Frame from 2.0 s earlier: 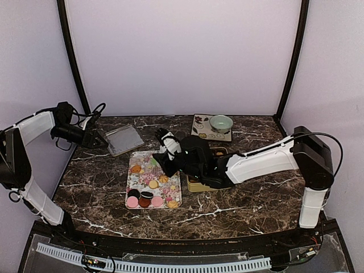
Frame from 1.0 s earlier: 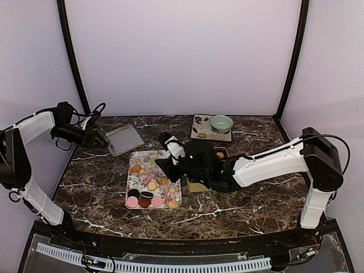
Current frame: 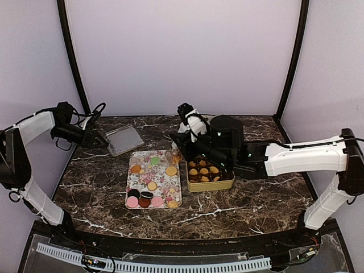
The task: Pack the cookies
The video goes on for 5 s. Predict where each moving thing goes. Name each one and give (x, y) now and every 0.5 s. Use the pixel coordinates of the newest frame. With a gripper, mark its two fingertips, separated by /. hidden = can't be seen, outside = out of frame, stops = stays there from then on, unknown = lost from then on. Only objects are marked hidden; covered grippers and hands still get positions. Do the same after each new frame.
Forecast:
golden leaf-shaped cookie: (176, 158) (209, 167) (227, 172) (227, 172) (227, 174) stops
metal tongs: (175, 147) (209, 154) (228, 158) (229, 159) (228, 157) (231, 154) (227, 152) (221, 150) (193, 151) (162, 166) (166, 178)
robot's left gripper: (100, 144)/(108, 145) (101, 144)/(108, 145) (101, 144)/(108, 145) (101, 144)/(108, 145) (101, 144)/(108, 145) (101, 144)/(108, 145) (101, 144)/(108, 145) (101, 145)/(108, 146) (98, 149)/(107, 150) (96, 155)/(104, 158) (99, 158)/(106, 162)
robot's right gripper: (171, 134)/(178, 129) (219, 143)/(226, 139) (224, 146)/(232, 142) (223, 148)/(233, 143) (225, 138)/(233, 134) (226, 138)/(233, 135) (229, 139)/(235, 136) (227, 140)/(232, 138) (193, 119)/(198, 117) (150, 156)/(154, 154) (152, 159)/(160, 157)

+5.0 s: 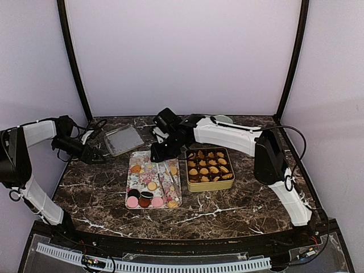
metal tongs: (166, 178) (164, 174) (162, 172) stops
yellow bear-print tin lid: (124, 140) (124, 140) (124, 140) (124, 140) (124, 140) (124, 140) (122, 139) (138, 130) (151, 143) (161, 153) (163, 157)
robot's left gripper: (99, 158)/(106, 162) (109, 155)/(115, 161) (114, 156)/(118, 160) (117, 155)/(119, 158) (118, 149)/(121, 155) (119, 151)/(121, 155) (120, 153)/(120, 153) (131, 144)/(131, 144) (142, 156)/(142, 156) (143, 165)/(143, 165) (145, 169)/(145, 169)
robot's right gripper: (152, 160)/(160, 158) (151, 161)/(163, 160) (154, 132)/(166, 132) (162, 140)/(174, 139) (165, 137)/(176, 136) (173, 136)/(184, 136) (177, 135)/(188, 134) (182, 142)/(194, 131) (186, 152)/(190, 125) (187, 165)/(186, 139) (180, 168)/(177, 151)

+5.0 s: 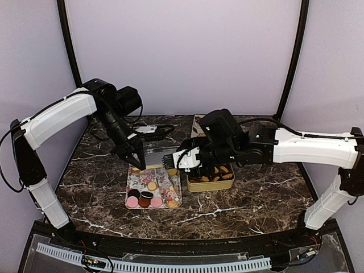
yellow bear-print tin lid: (163, 157) (164, 159) (166, 150) (171, 132) (205, 119) (211, 146) (216, 158) (217, 162) (217, 166) (217, 168) (213, 168)
robot's left gripper: (145, 169)/(145, 169) (145, 170)/(145, 170) (147, 161)/(143, 172) (123, 103)/(131, 116) (130, 114)/(138, 121) (159, 149)/(165, 157) (175, 158)/(181, 168) (180, 162)/(188, 170) stops
robot's right gripper: (181, 169)/(178, 151) (176, 164)/(175, 159) (176, 159)/(175, 157) (184, 139)/(185, 137) (212, 118)/(213, 118) (221, 146)/(222, 147) (226, 156)/(227, 158) (225, 157)/(227, 162) (227, 172)/(233, 177) (229, 180)/(238, 184) (223, 177)/(233, 180)

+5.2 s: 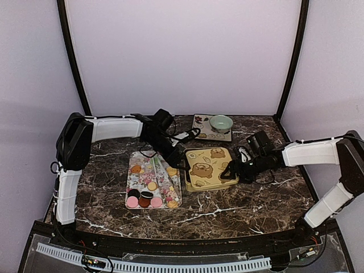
yellow bear-print tin lid: (212, 168) (209, 167) (208, 167) (208, 167) (208, 167) (208, 166) (207, 162) (206, 161) (206, 160) (205, 161) (202, 161)
robot's left gripper: (182, 161)/(190, 169) (183, 163)/(190, 170) (183, 165)/(189, 171) (183, 165)/(189, 171) (183, 165)/(189, 171) (183, 165)/(188, 171) (183, 161)/(188, 166) (184, 160)/(189, 164) (184, 158)/(189, 162) (181, 160)/(188, 164) (180, 163)/(186, 166)
robot's right gripper: (222, 177)/(231, 180) (218, 177)/(229, 180) (212, 174)/(228, 178) (224, 170)/(239, 173) (235, 177)/(243, 178) (234, 189)/(242, 188) (225, 183)/(232, 181) (221, 184)/(229, 182) (240, 160)/(248, 161) (230, 160)/(238, 161) (224, 159)/(232, 159)

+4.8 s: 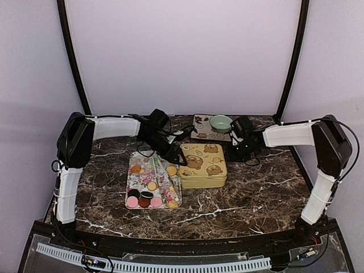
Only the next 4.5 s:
robot's left gripper: (180, 162)/(187, 165) (180, 165)/(184, 167) (181, 165)/(185, 168) (180, 165)/(185, 171) (180, 164)/(186, 171) (179, 161)/(187, 171) (162, 139)/(172, 147) (113, 137)/(127, 142) (99, 147)/(115, 150) (87, 142)/(105, 145)
robot's right gripper: (224, 159)/(232, 159) (224, 158)/(233, 158) (225, 155)/(233, 155) (213, 168)/(219, 168) (217, 172)/(222, 173) (214, 149)/(219, 151) (210, 147)/(225, 149) (249, 131)/(270, 134) (280, 135)/(301, 141) (285, 141)/(304, 147)

